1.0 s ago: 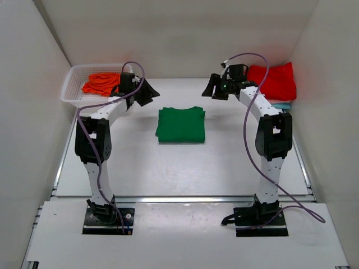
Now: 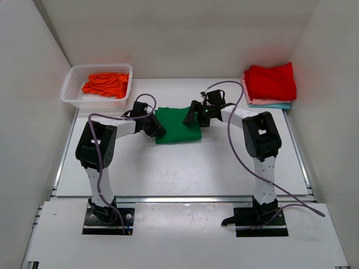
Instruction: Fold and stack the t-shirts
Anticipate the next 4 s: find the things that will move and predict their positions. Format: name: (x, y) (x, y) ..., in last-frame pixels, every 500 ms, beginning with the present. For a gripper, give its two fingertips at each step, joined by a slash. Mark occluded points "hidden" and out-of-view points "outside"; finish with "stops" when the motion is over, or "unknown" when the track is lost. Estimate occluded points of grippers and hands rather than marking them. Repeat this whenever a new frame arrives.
green t-shirt: (178, 126) (190, 115) (210, 104) (241, 94) (248, 90) (256, 85) (265, 81) (268, 79) (268, 79)
robot's left gripper: (163, 133)/(166, 130) (161, 133)/(165, 130) (150, 126)/(153, 123) (149, 132)/(153, 129) (148, 133)/(152, 130) (148, 134)/(152, 131) (150, 139)/(154, 136) (152, 140)/(156, 137) (144, 138)/(159, 134)
robot's right gripper: (185, 122)/(193, 125) (189, 120)/(189, 120) (215, 96)/(216, 96) (249, 86)/(249, 86) (254, 80)/(254, 79) (275, 59)/(275, 59) (273, 82)/(274, 82) (275, 70)/(290, 68) (263, 76)/(284, 76)

